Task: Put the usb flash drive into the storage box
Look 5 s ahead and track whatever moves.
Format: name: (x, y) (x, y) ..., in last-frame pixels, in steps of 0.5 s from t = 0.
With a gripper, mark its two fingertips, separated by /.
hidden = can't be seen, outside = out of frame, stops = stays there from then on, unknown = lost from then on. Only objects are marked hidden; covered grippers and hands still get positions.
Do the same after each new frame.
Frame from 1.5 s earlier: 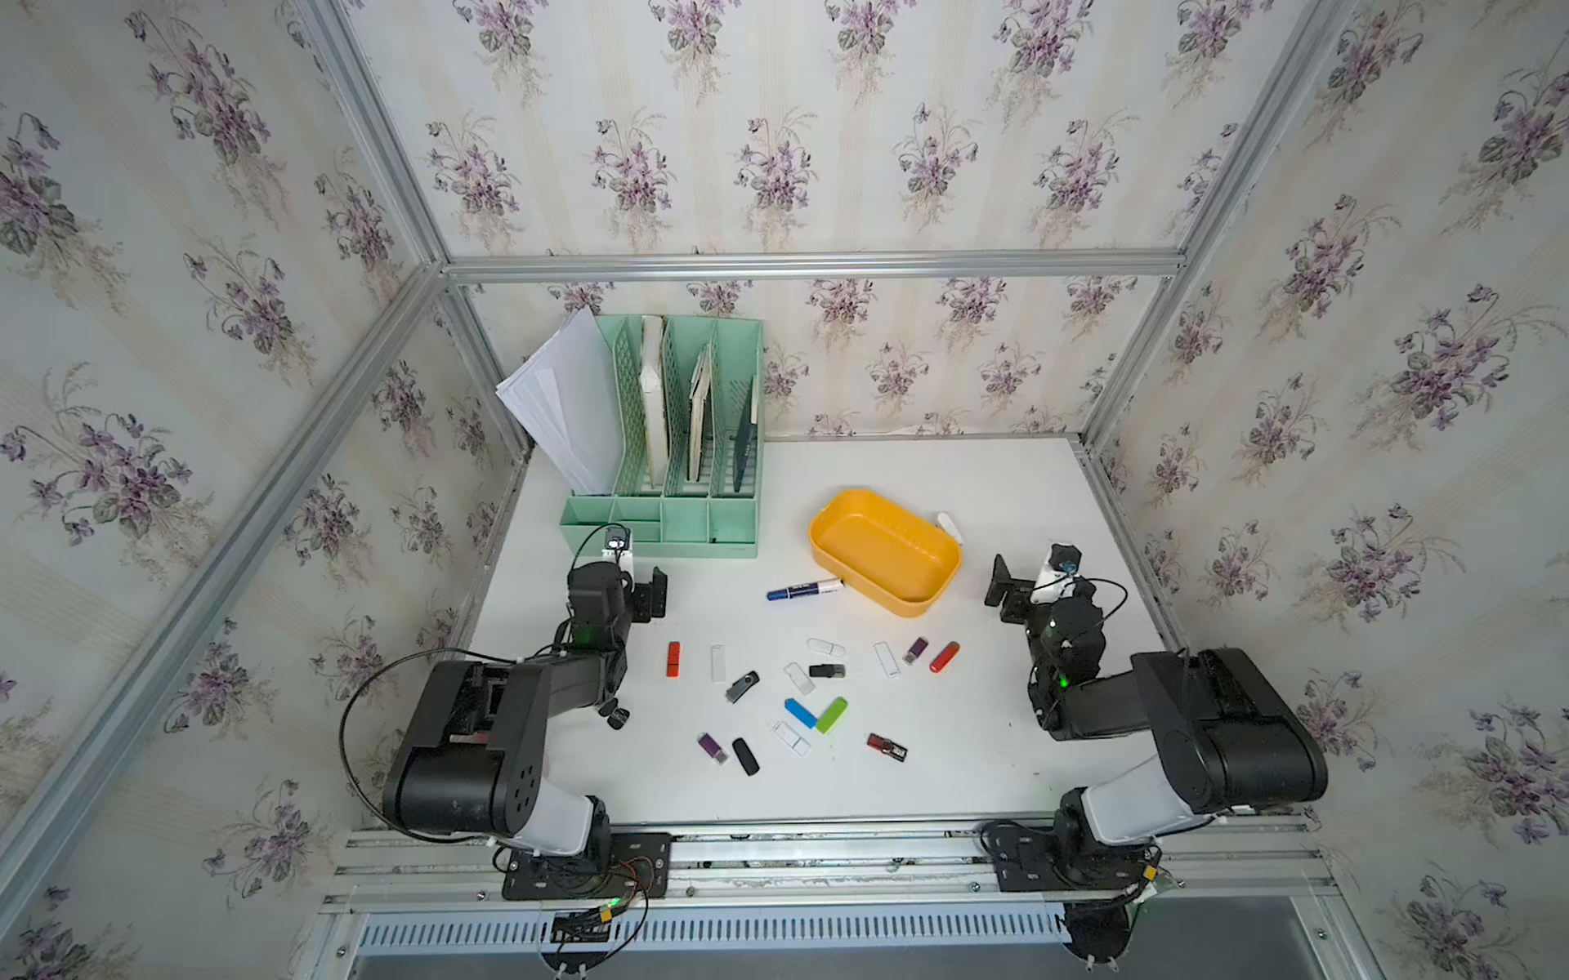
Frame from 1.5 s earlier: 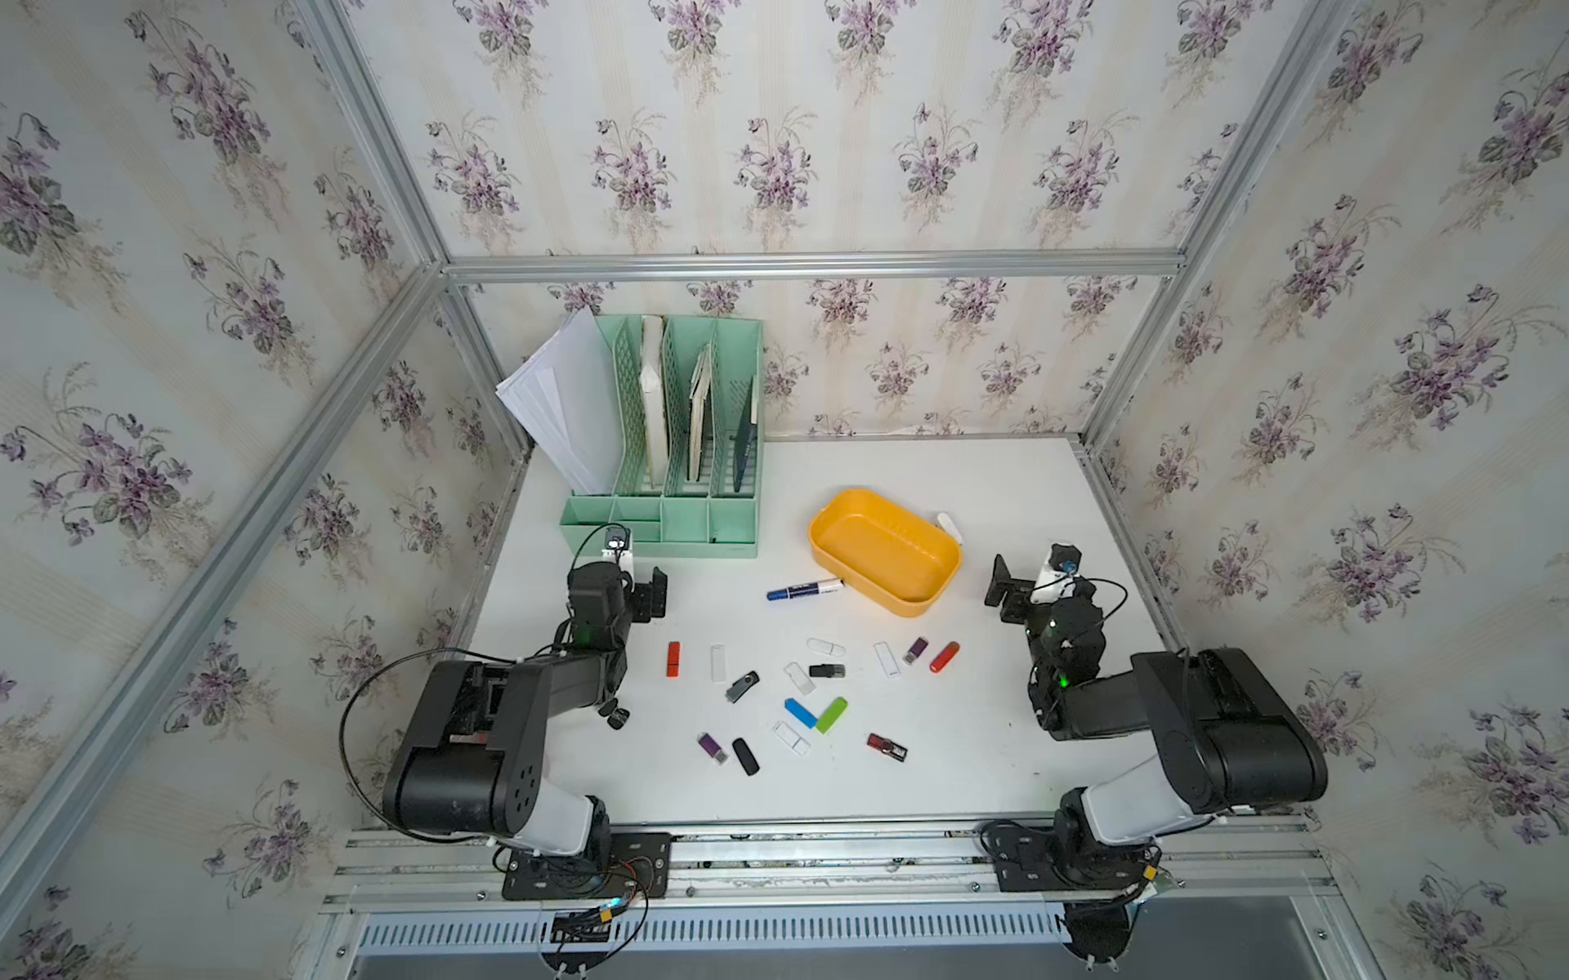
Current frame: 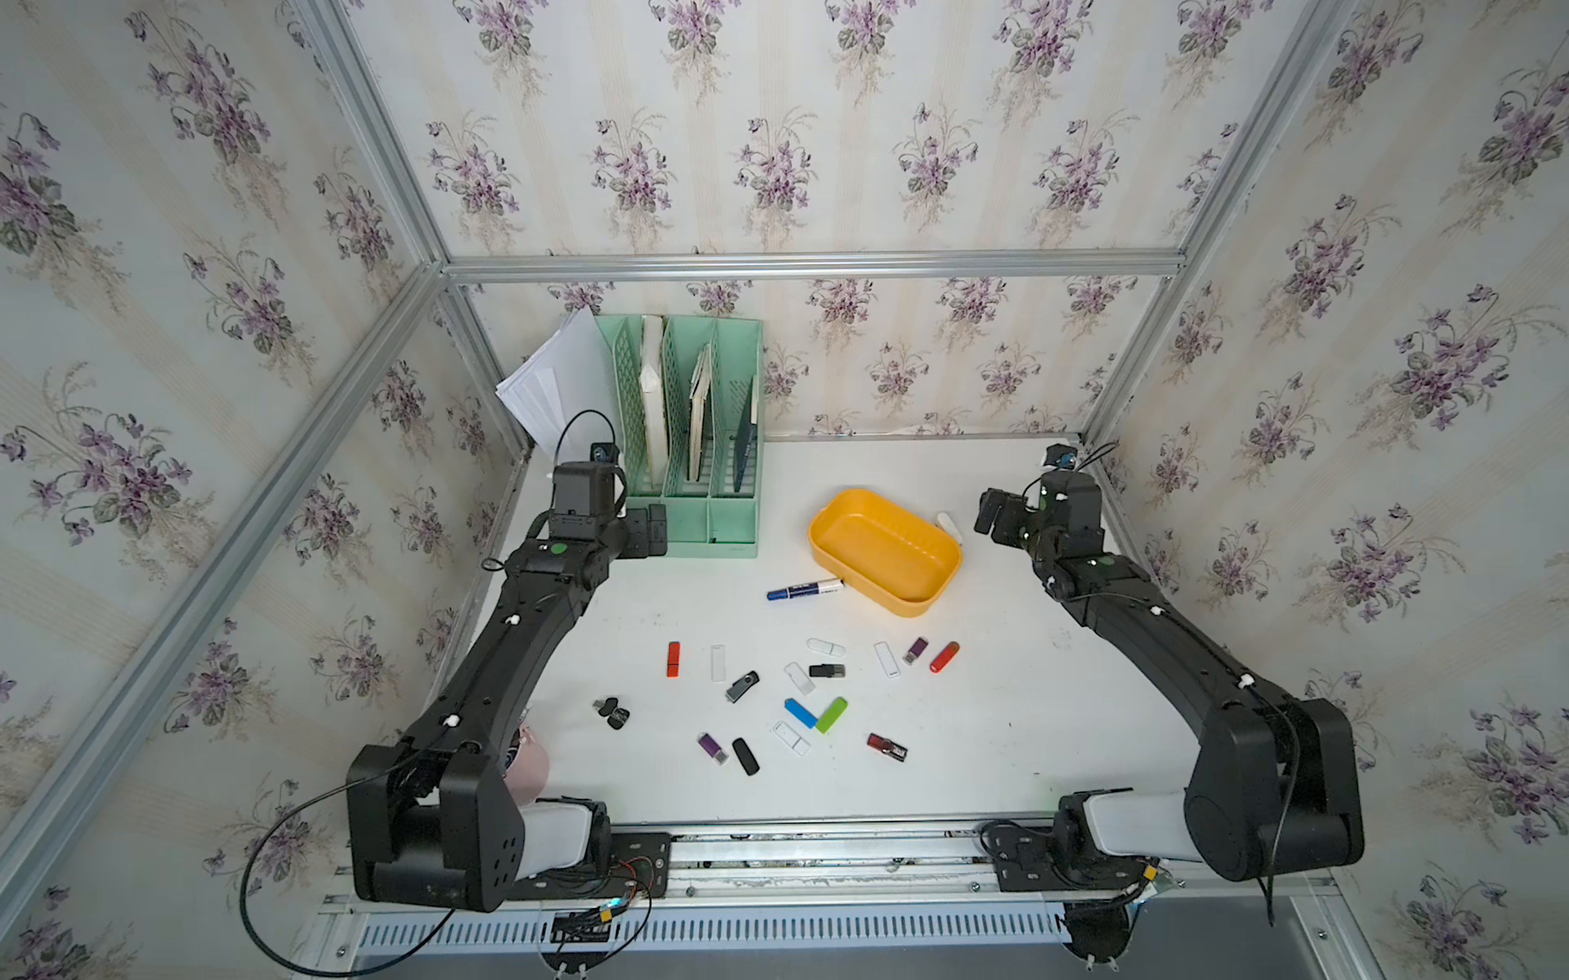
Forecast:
robot's left gripper: (593, 520)/(657, 518) (602, 608)/(666, 599) (633, 646)/(694, 638) (649, 646)/(703, 644) stops
robot's right gripper: (982, 497)/(1040, 511) (942, 577)/(992, 591) (935, 609)/(982, 624) (935, 611)/(980, 625) (931, 602)/(974, 615) (845, 584)/(884, 588) (783, 597)/(785, 597) (792, 602)/(795, 602) (789, 542)/(791, 542) (874, 547)/(876, 547) (828, 541)/(830, 541)

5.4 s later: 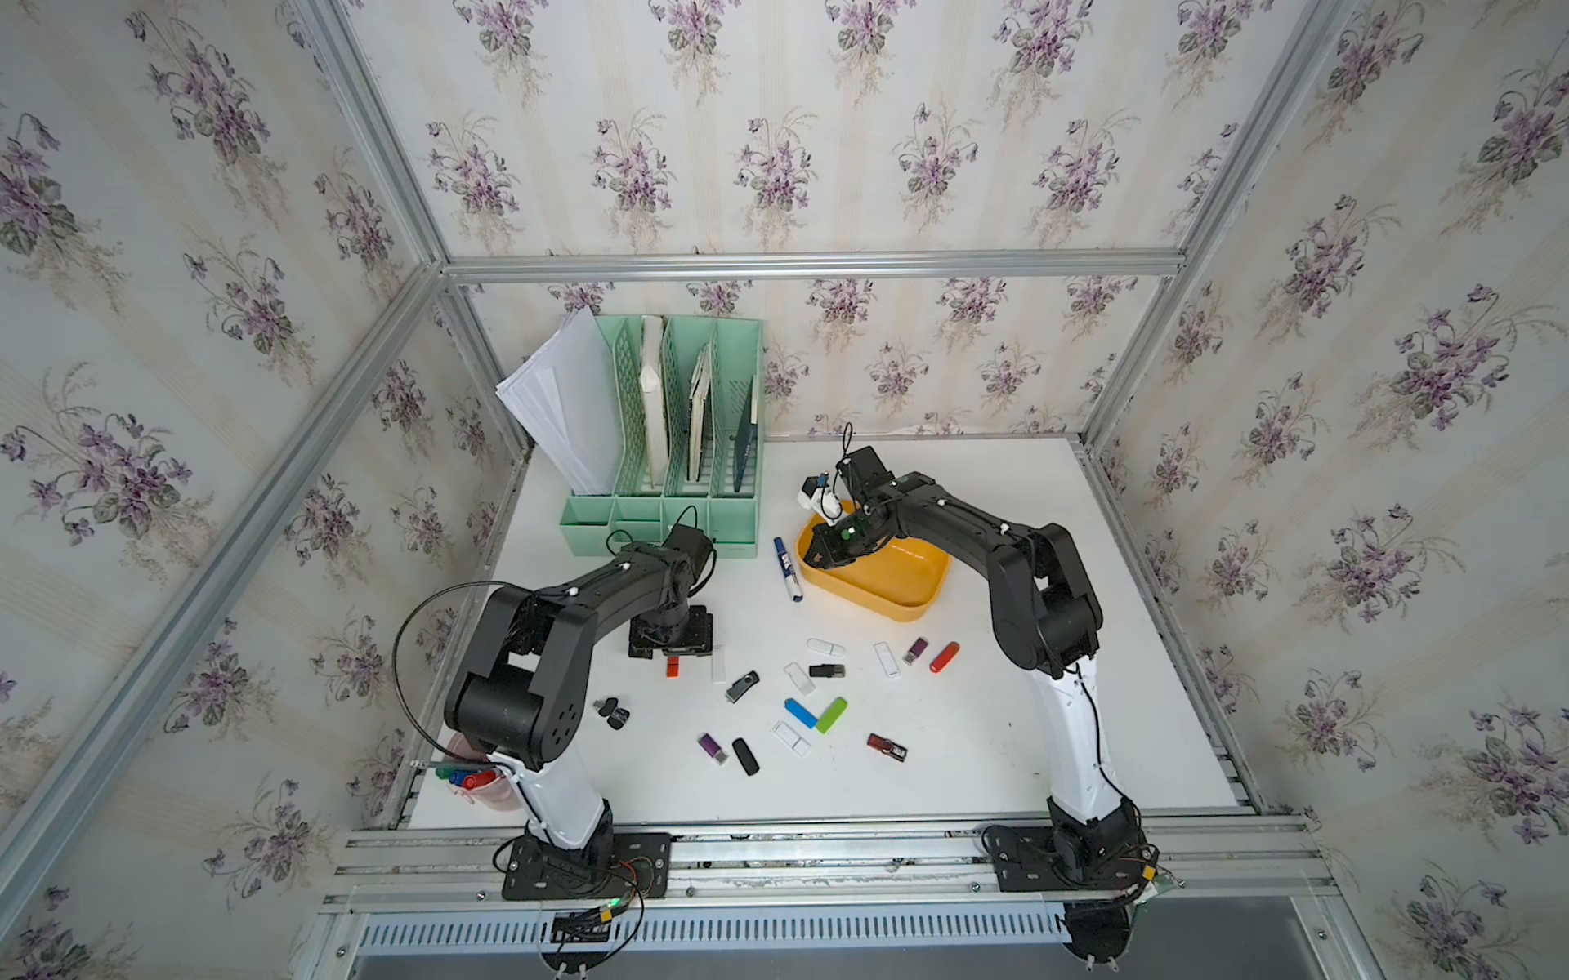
blue and white marker: (787, 568) (764, 570) stops
robot's right gripper: (806, 563)/(807, 563) (796, 604)/(797, 604) (836, 552)/(859, 547) (919, 609)/(957, 615) (948, 655)/(986, 667) (946, 653)/(982, 667) (941, 652)/(974, 665) (933, 651)/(962, 660) (945, 660)/(962, 664) stops

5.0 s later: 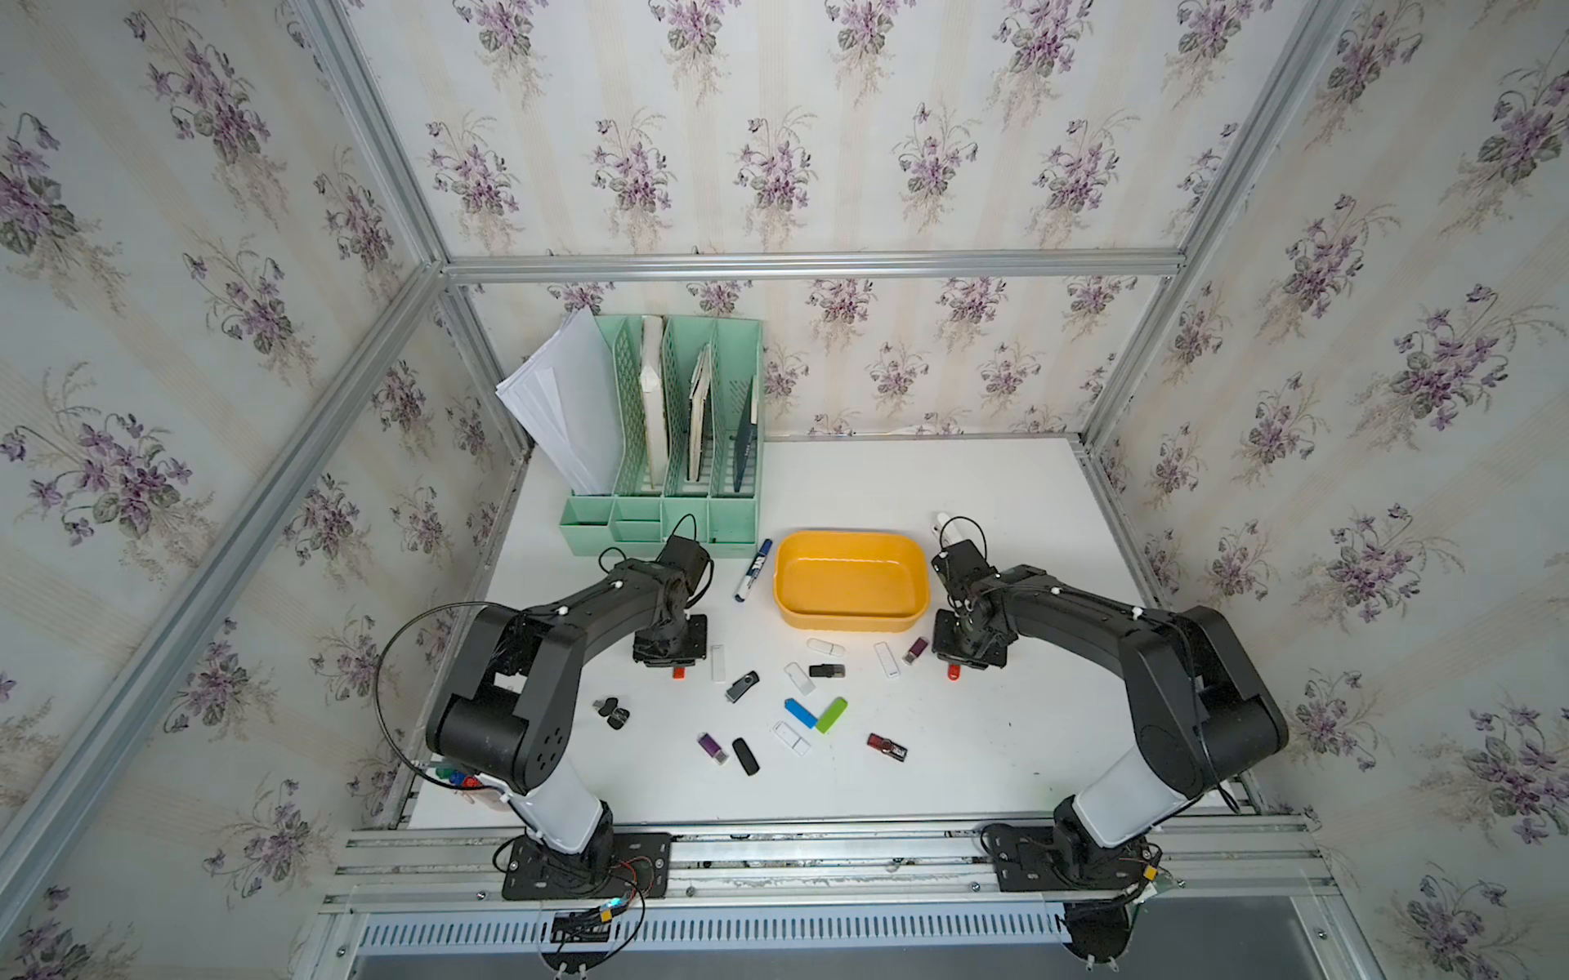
red usb flash drive: (954, 661) (949, 664) (939, 595) (887, 573) (886, 586) stops
red usb flash drive: (677, 661) (677, 661) (677, 661) (677, 661) (677, 661) (679, 648) (684, 625) (764, 570) (787, 564) (796, 572) (805, 579)
robot's left gripper: (672, 668)/(685, 667) (673, 667)/(684, 667) (673, 667)/(684, 667) (673, 667)/(684, 667) (674, 667)/(685, 667) (673, 667)/(684, 667) (681, 624)/(692, 624) (759, 559)/(770, 561) (805, 561)/(815, 564) (806, 574)/(817, 577) (803, 578)/(819, 583)
robot's right gripper: (948, 663)/(959, 666) (943, 657)/(955, 660) (931, 587)/(943, 590) (881, 567)/(892, 568) (880, 586)/(890, 585) (876, 586)/(895, 586) (894, 553)/(916, 555) (963, 596)/(985, 602) (962, 621)/(984, 629) (959, 642)/(981, 651) (920, 675)/(945, 677)

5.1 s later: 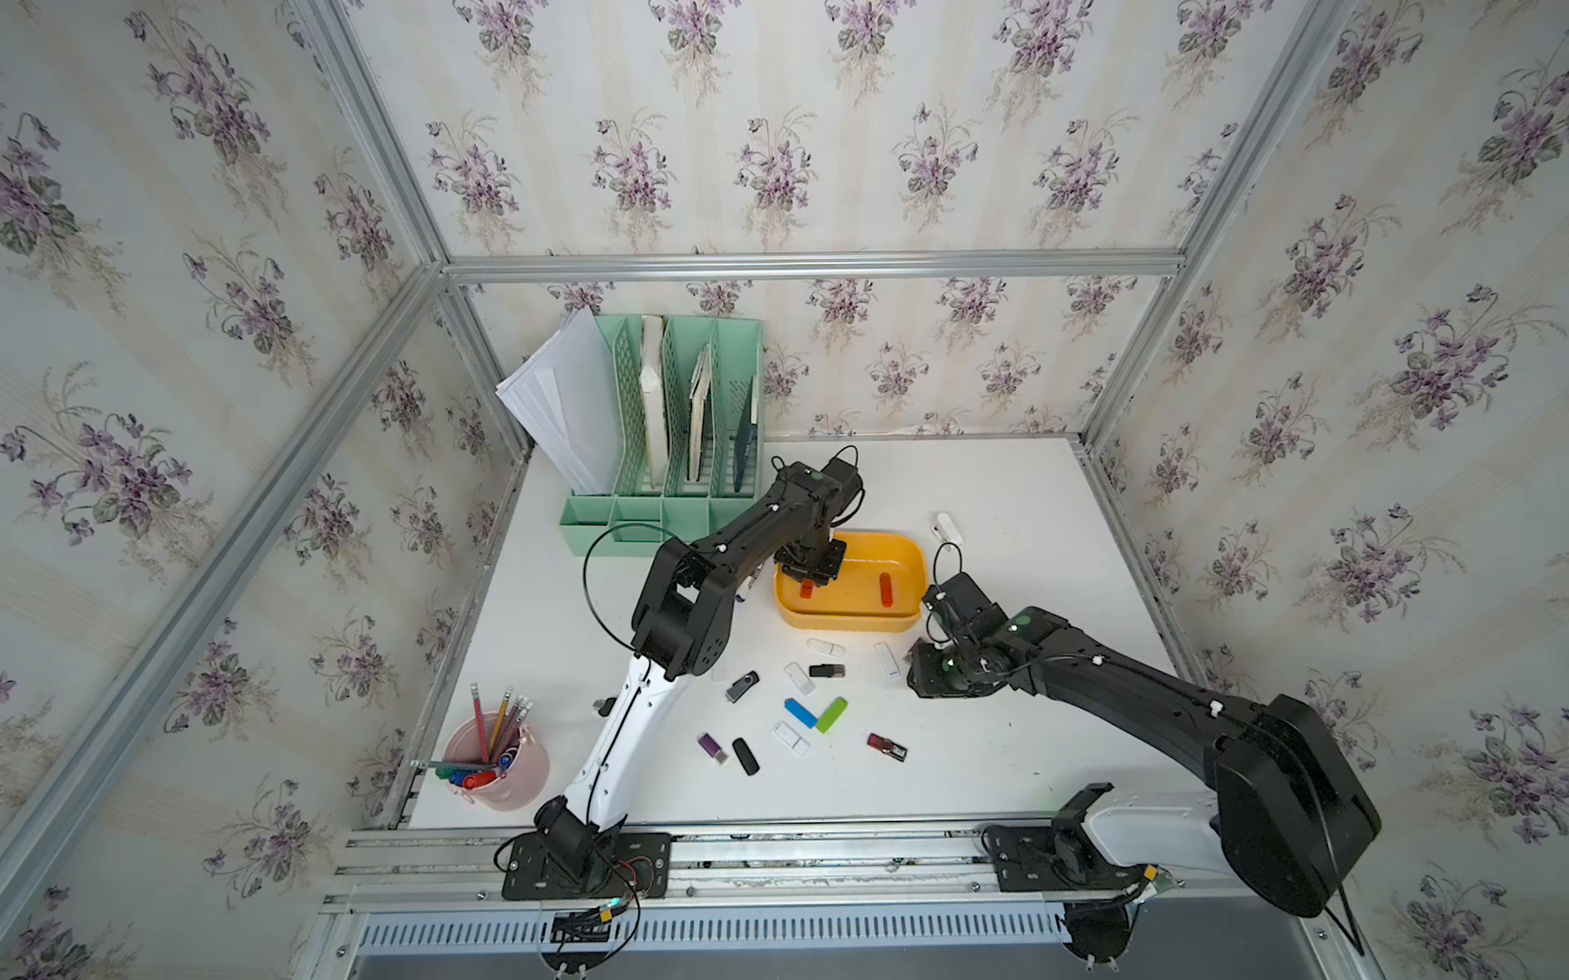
red and black swivel usb drive: (887, 747) (887, 747) hidden hidden hidden hidden hidden hidden (824, 586) (824, 586) hidden
robot's left gripper: (803, 577)/(821, 582) (747, 570)/(789, 579) (692, 644)/(742, 653) (681, 682)/(734, 688) (681, 715)/(734, 722) (673, 736)/(727, 741) (673, 742)/(728, 743) (674, 742)/(729, 742) (671, 750)/(726, 750) (674, 751)/(725, 750) (690, 752)/(720, 751)
robot's right gripper: (910, 681)/(935, 681) (875, 727)/(901, 717) (868, 751)/(893, 737) (874, 754)/(891, 744) (879, 745)/(891, 739) (853, 635)/(865, 631) (833, 579)/(843, 576) (821, 589)/(831, 586) (817, 590)/(838, 585) (830, 576)/(853, 570) (833, 593)/(856, 586)

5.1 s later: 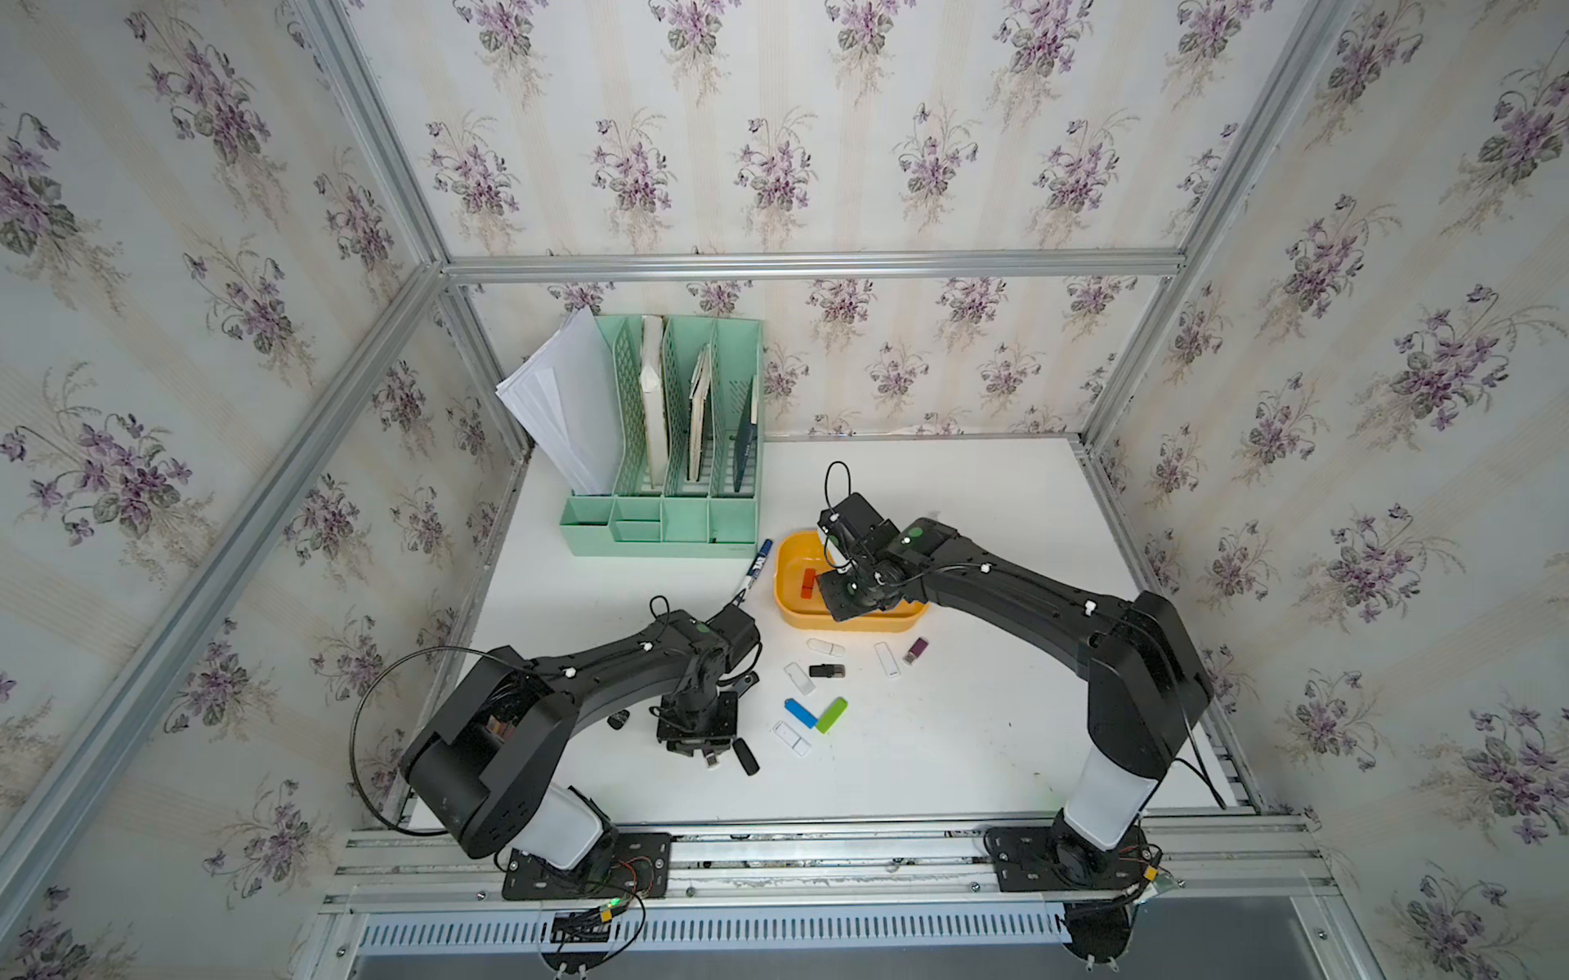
green usb flash drive: (831, 715) (831, 715) (831, 715) (833, 716) (835, 718) (839, 726) hidden hidden hidden (868, 581) (870, 583)
purple usb flash drive: (706, 750) (704, 750) (702, 750) (701, 750) (701, 750) (701, 750) (701, 750) (701, 750) (703, 739) (706, 727) (720, 680)
robot's left gripper: (691, 752)/(718, 751) (695, 754)/(715, 753) (695, 756)/(712, 756) (695, 756)/(711, 757) (695, 757)/(711, 757) (694, 757)/(711, 758) (695, 758)/(710, 759) (695, 758)/(709, 759) (696, 756)/(710, 757) (701, 731)/(715, 732) (715, 683)/(729, 685)
robot's right gripper: (827, 603)/(850, 596) (829, 679)/(858, 672) (825, 708)/(854, 705) (817, 700)/(850, 698) (830, 711)/(862, 708) (829, 725)/(864, 721) (842, 731)/(860, 729) (841, 724)/(853, 723) (851, 604)/(864, 604) (858, 586)/(869, 585) (863, 590)/(874, 590)

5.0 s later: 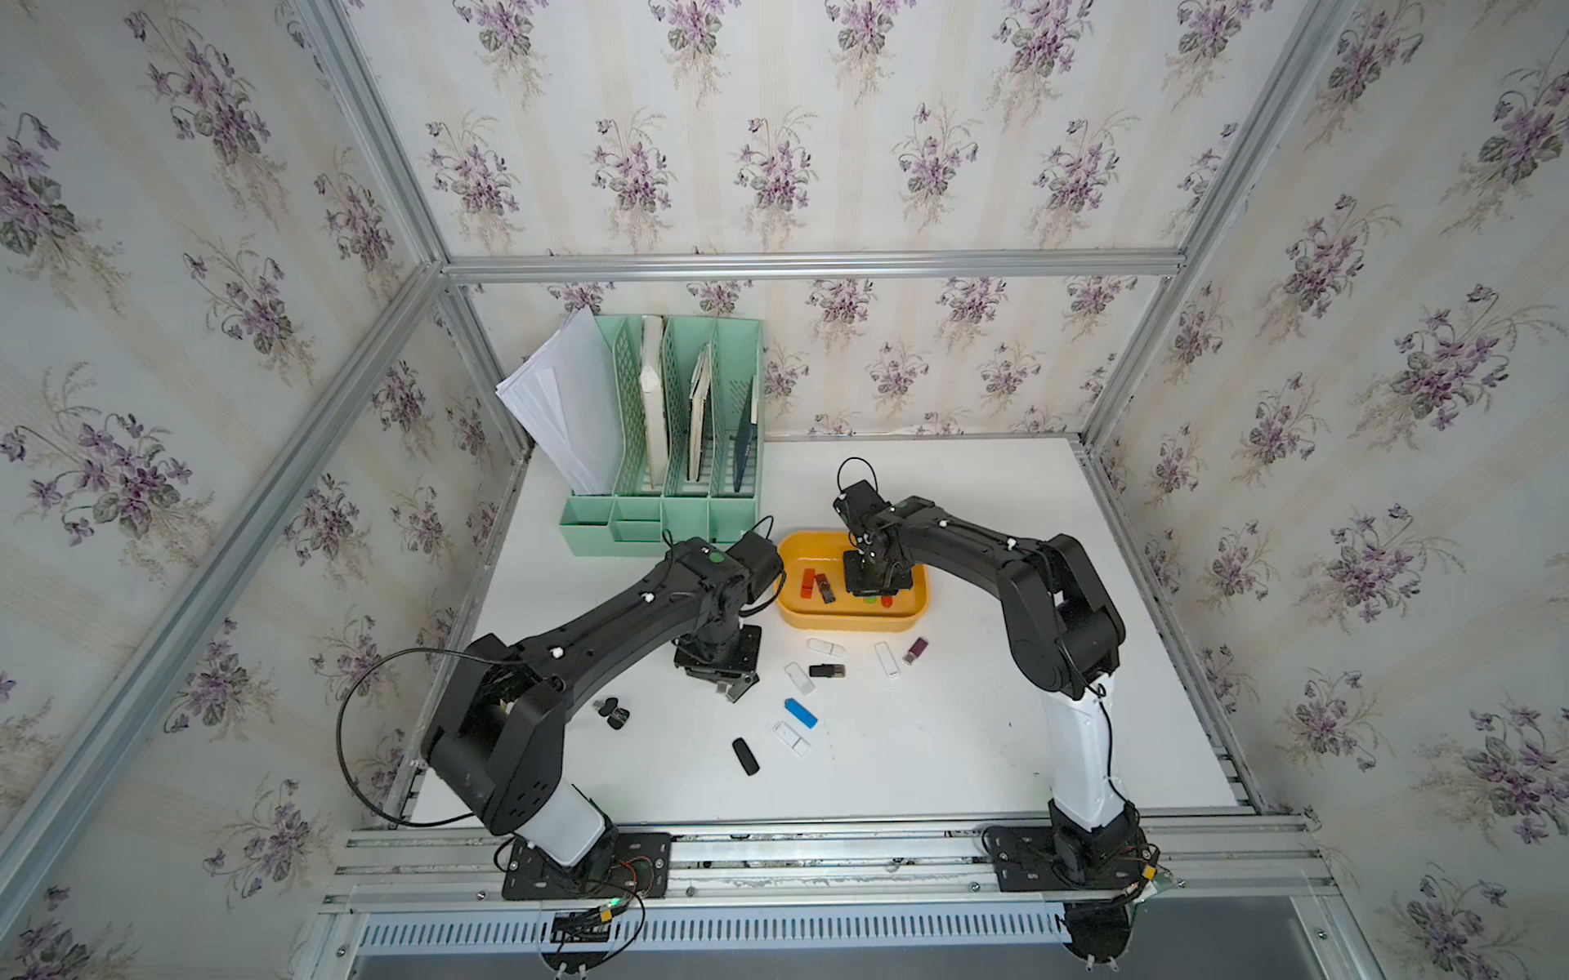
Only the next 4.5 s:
purple usb flash drive: (721, 676) (761, 616) (799, 581) (838, 568) (847, 580) stops
robot's left gripper: (717, 678)/(732, 680) (757, 608)/(771, 610) (797, 583)/(811, 585) (843, 568)/(856, 569) (848, 577)/(862, 578) (842, 569)/(869, 572) (758, 616)/(805, 628) (722, 667)/(762, 681) (727, 674)/(759, 686) (734, 678)/(757, 688)
robot's right gripper: (863, 590)/(874, 589) (863, 583)/(881, 583) (913, 542)/(936, 545) (959, 585)/(983, 593) (957, 601)/(980, 609) (949, 619)/(974, 628) (924, 640)/(950, 649) (911, 665)/(937, 671) (900, 673)/(925, 677) (884, 677)/(908, 680)

